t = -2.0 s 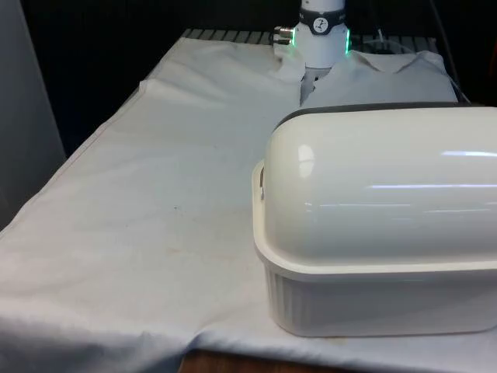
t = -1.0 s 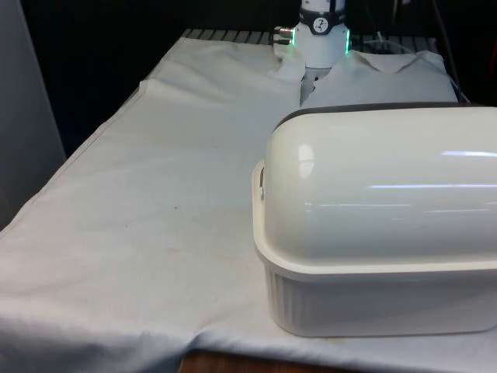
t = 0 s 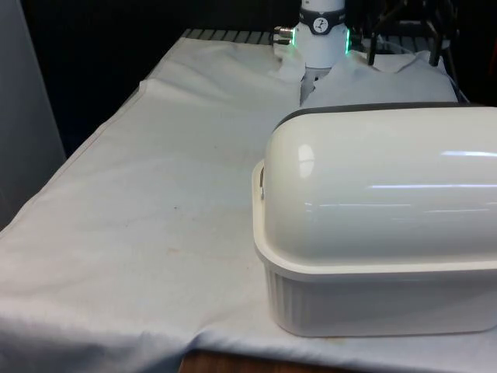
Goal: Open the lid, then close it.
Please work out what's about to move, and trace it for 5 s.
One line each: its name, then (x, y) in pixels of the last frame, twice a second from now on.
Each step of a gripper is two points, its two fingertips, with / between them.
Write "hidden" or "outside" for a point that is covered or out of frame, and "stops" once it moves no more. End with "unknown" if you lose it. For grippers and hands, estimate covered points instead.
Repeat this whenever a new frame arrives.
black two-finger gripper: (370, 63)/(433, 64) (370, 96)/(432, 97) (356, 115)/(419, 116) (334, 125)/(404, 127) (341, 132)/(373, 133) (354, 136)/(366, 136) (358, 138)/(368, 138) (361, 133)/(370, 133) (365, 122)/(374, 122) (371, 113)/(379, 113) (378, 106)/(386, 106)

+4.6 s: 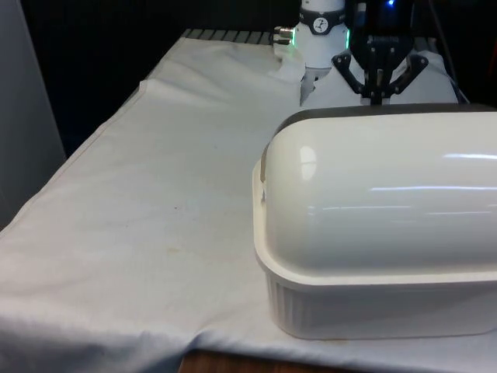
gray translucent box lid with copper handle: (384, 126) (386, 127) (389, 127) (392, 130) (393, 133) stops
black two-finger gripper: (372, 111)/(381, 111) (379, 104)/(388, 104) (386, 98)/(395, 98) (391, 93)/(399, 93) (398, 77)/(407, 77) (405, 55)/(415, 55) (409, 45)/(419, 45) (412, 35)/(422, 35) (395, 40)/(442, 41) (378, 45)/(461, 47) (391, 61)/(446, 62)

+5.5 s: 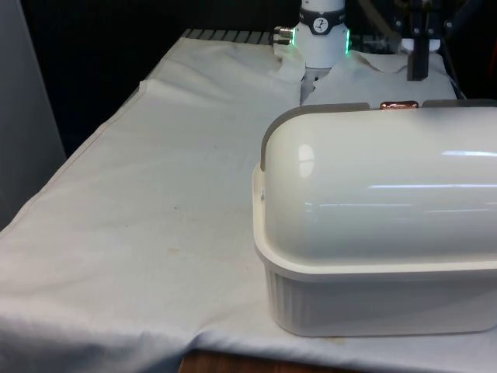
gray translucent box lid with copper handle: (394, 134) (394, 134) (394, 134) (393, 134) (393, 134) (392, 132) (390, 129) (388, 126) (385, 124) (383, 126) (381, 128)
black two-finger gripper: (412, 79)/(422, 79) (408, 96)/(418, 96) (406, 107)/(415, 107) (409, 109)/(418, 109) (413, 111)/(421, 111) (413, 111)/(421, 111) (407, 110)/(416, 110) (402, 109)/(410, 109) (397, 111)/(405, 111) (393, 117)/(401, 117) (390, 118)/(397, 118)

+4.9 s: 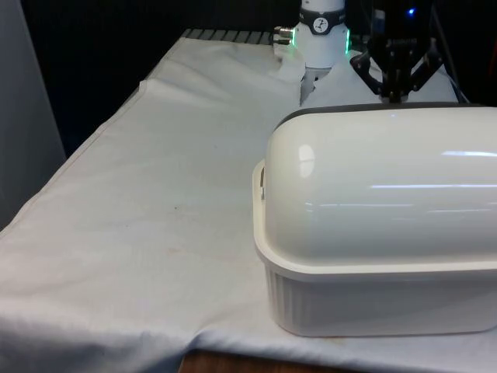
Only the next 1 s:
black two-finger gripper: (391, 121)/(398, 121) (386, 107)/(394, 107) (381, 104)/(392, 104)

